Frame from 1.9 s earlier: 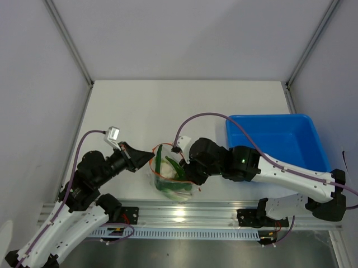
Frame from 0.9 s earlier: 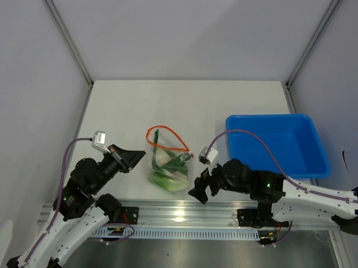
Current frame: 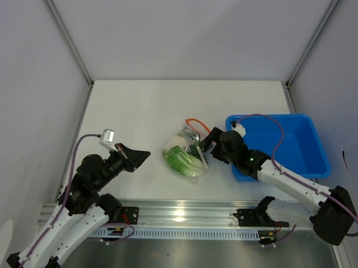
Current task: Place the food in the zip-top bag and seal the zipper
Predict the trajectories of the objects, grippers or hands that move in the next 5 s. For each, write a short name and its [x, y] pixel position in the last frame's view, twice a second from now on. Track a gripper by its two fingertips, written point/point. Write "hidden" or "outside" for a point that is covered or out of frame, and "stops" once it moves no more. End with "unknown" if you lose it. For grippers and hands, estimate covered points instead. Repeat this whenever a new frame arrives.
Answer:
clear zip-top bag of vegetables with orange zipper: [187, 151] [187, 151] [176, 146] [170, 143] [169, 143] [168, 142] [168, 142] [170, 140] [173, 139] stops
robot's left gripper: [150, 152]/[150, 152] [158, 157]/[159, 157] [157, 156]/[159, 156] [156, 157]/[157, 157] [157, 157]/[159, 157] [157, 158]/[159, 158] [157, 158]/[159, 158] [153, 153]/[155, 153] [150, 142]/[159, 146] [176, 112]/[181, 123] [181, 99]/[182, 116]
robot's right gripper: [200, 144]/[215, 152] [199, 151]/[216, 157] [181, 158]/[198, 160] [177, 157]/[194, 159] [185, 162]/[199, 169] [180, 155]/[190, 160] [186, 152]/[191, 155] [185, 137]/[185, 137] [183, 136]/[183, 136] [187, 142]/[187, 142] [185, 140]/[185, 140]

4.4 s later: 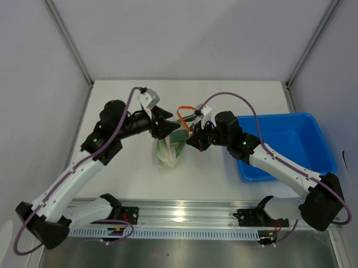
clear zip-top bag of vegetables with orange zipper: [175, 137] [175, 138] [176, 138] [176, 138] [174, 139] [168, 146] [166, 153] [168, 156] [167, 156] [162, 157] [161, 157]
robot's left gripper: [173, 115]/[179, 124] [179, 97]/[181, 114] [184, 107]/[184, 121] [184, 119]/[181, 131] [179, 136]/[179, 136] [172, 136]/[172, 136] [171, 144]/[171, 144] [171, 146]/[171, 146] [171, 146]/[171, 146] [160, 139]/[165, 142] [146, 124]/[159, 134]
robot's right gripper: [187, 142]/[187, 142] [185, 141]/[185, 141] [184, 140]/[184, 140] [183, 140]/[183, 140] [185, 140]/[185, 140] [185, 150]/[193, 141] [179, 151]/[186, 138] [174, 146]/[177, 132] [169, 144]/[168, 135] [165, 139]/[165, 139] [165, 142]/[165, 142]

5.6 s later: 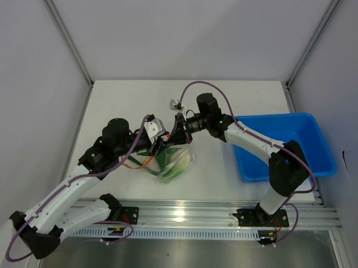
robot's left gripper: [170, 134]/[174, 142] [169, 136]/[171, 141] [169, 138]/[169, 138] [167, 139]/[169, 144] [167, 141]/[167, 141] [162, 147]/[162, 147] stops
robot's right gripper: [165, 145]/[165, 145] [166, 146]/[166, 146] [166, 145]/[166, 145] [166, 146]/[166, 146] [166, 145]/[166, 145] [169, 145]/[169, 145] [166, 160]/[164, 148] [160, 155]/[160, 155] [160, 153]/[159, 150] [159, 152]/[159, 152] [162, 153]/[162, 153]

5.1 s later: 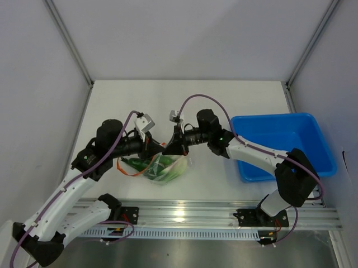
clear zip-top bag of vegetables with orange zipper: [157, 165] [162, 165] [163, 165] [164, 165] [164, 165] [164, 165] [164, 166] [163, 166] [163, 166] [165, 167] [167, 168]
robot's left gripper: [164, 148]/[164, 148] [166, 149]/[166, 149] [143, 134]/[156, 140] [132, 150]/[140, 147] [125, 163]/[135, 155] [132, 158]/[141, 150] [138, 159]/[143, 154] [128, 160]/[132, 155] [131, 162]/[133, 157] [142, 163]/[144, 158] [144, 165]/[146, 159]

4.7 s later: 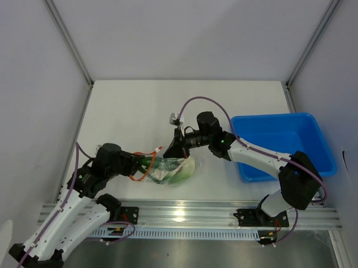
robot's left gripper: [142, 162]/[143, 157] [141, 171]/[146, 160] [121, 160]/[133, 147] [152, 137]/[164, 147] [159, 147]/[163, 153] [157, 147]/[162, 152] [157, 146]/[163, 151] [161, 148]/[163, 149] [162, 148]/[162, 148] stops
robot's right gripper: [163, 156]/[163, 156] [163, 156]/[163, 156] [163, 156]/[163, 156] [164, 158]/[164, 158] [165, 157]/[165, 157] [166, 157]/[166, 157] [166, 157]/[166, 157] [166, 157]/[166, 157] [166, 161]/[165, 152] [163, 163]/[161, 157] [158, 161]/[158, 161]

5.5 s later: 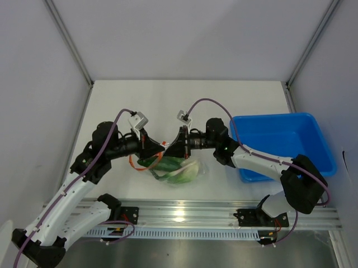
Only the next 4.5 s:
clear zip-top bag of vegetables with orange zipper: [168, 165] [172, 163] [175, 162] [165, 168] [164, 172] [167, 173] [169, 175] [170, 177] [168, 175] [168, 173]
robot's left gripper: [164, 147]/[164, 147] [165, 150]/[165, 150] [163, 150]/[163, 150] [166, 148]/[166, 148] [168, 152]/[168, 152] [177, 152]/[177, 152] [179, 154]/[179, 154] [177, 154]/[177, 154] [177, 153]/[177, 153] [173, 152]/[173, 153]
robot's right gripper: [163, 153]/[163, 153] [165, 148]/[165, 148] [169, 143]/[169, 143] [166, 152]/[166, 145] [170, 163]/[169, 153] [170, 174]/[167, 166] [169, 174]/[168, 169] [169, 175]/[167, 170] [167, 169]/[167, 169] [167, 158]/[167, 158]

